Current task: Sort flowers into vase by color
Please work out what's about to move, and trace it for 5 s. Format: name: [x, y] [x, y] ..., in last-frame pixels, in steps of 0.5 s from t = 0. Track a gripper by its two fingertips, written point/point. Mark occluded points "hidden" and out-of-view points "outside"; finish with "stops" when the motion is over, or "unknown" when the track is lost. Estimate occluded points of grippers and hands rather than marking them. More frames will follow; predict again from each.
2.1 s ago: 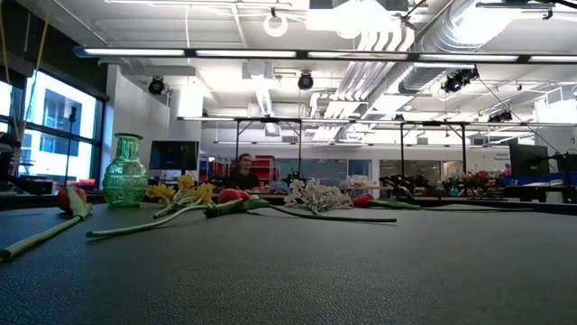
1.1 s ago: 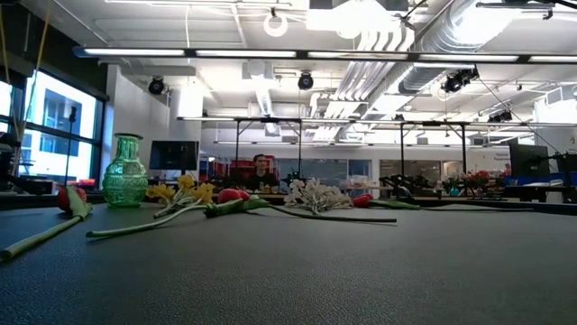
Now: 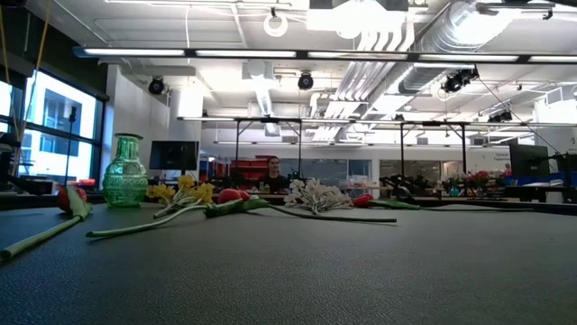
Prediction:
red tulip with pale leaves: [59, 219] [59, 219] [59, 219] [59, 219] [59, 219] [59, 219] [59, 219] [59, 219] [62, 218] [72, 215] [80, 207]
left gripper: outside outside outside outside outside outside [2, 188]/[13, 179] [20, 193]/[39, 178] [45, 203]/[75, 190] [65, 212]/[91, 209] [86, 205]/[101, 201]

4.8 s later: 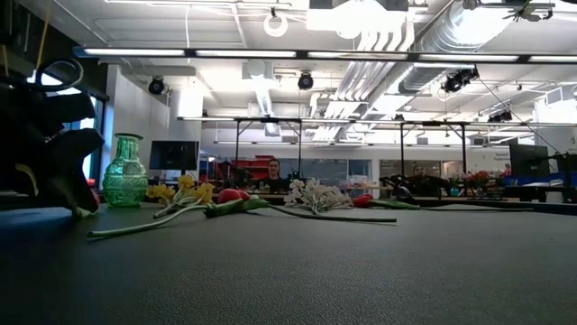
red tulip with pale leaves: [79, 211] [81, 200] [76, 202] [72, 209] [95, 207] [114, 83] hidden hidden [166, 21] [155, 44] [143, 68]
left gripper: [78, 214]/[95, 210] [98, 191]/[109, 187] [97, 175]/[109, 170] [65, 203]/[91, 200] [72, 218]/[86, 214] [107, 92]/[117, 86] outside outside [171, 8]/[175, 5] [158, 34]/[161, 30] [145, 60]/[147, 55]

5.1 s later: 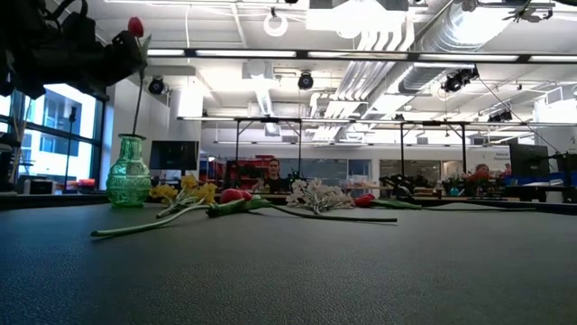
red tulip with pale leaves: [141, 72] [138, 88] [132, 64] [134, 79] [132, 90] [133, 96] [145, 103] stops
left gripper: [142, 65]/[144, 60] [152, 69]/[151, 45] [148, 41]/[143, 22] [153, 54]/[149, 26] [156, 64]/[150, 22] [152, 75]/[146, 28] [132, 93]/[135, 41] [130, 110]/[140, 70] [134, 125]/[149, 102] [160, 156]/[183, 148] [201, 199]/[225, 206]

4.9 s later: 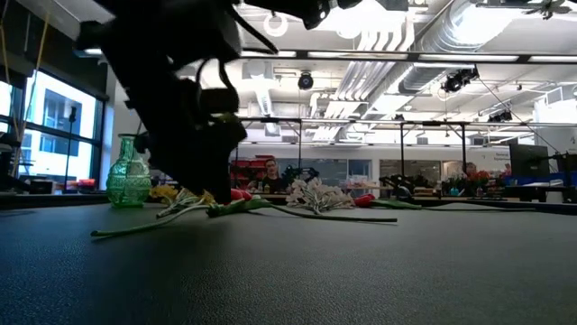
red tulip: [187, 213] [187, 213] [185, 206] [182, 169] [187, 102] [180, 46] [163, 11] [132, 38] [129, 59] [134, 84] [136, 95]
red tulip: [277, 209] [277, 209] [288, 209] [345, 213] [368, 215] stops
left gripper: [204, 197]/[227, 203] [191, 209]/[218, 218] [200, 210]/[210, 211] [189, 176]/[199, 174] [195, 107]/[202, 102] [191, 46]/[195, 40] [171, 10]/[174, 5] [137, 44]/[136, 36] [138, 62]/[137, 54] [141, 69]/[138, 57] [135, 81]/[141, 51]

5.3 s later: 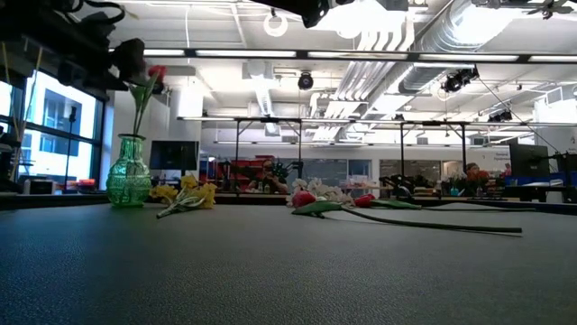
left gripper: [128, 89]/[142, 45] [129, 83]/[136, 26] [155, 63]/[164, 55] [173, 49]/[179, 39] [179, 64]/[184, 56] [184, 80]/[189, 73] [189, 88]/[193, 82] [191, 85]/[196, 79] [191, 85]/[196, 80] [197, 92]/[201, 86] [201, 96]/[206, 90]
right gripper: [251, 1]/[251, 0] [251, 1]/[251, 0] [243, 6]/[241, 1] [241, 14]/[239, 6] outside outside outside outside outside outside outside

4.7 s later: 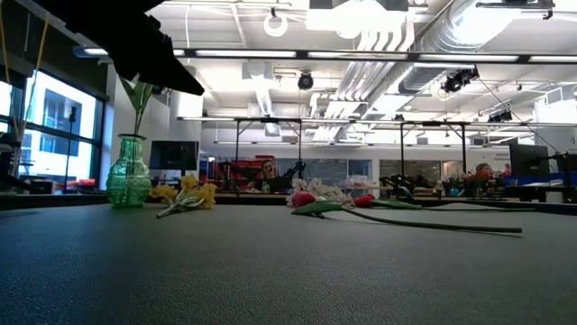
yellow glass vase with flowers: hidden hidden hidden hidden hidden hidden [554, 139] [501, 157] [443, 183] [434, 183] [434, 183]
right gripper: outside outside outside outside outside outside [530, 135]/[562, 139] [459, 156]/[503, 157] [408, 187]/[451, 184] [405, 211]/[455, 204] [435, 215]/[471, 206]

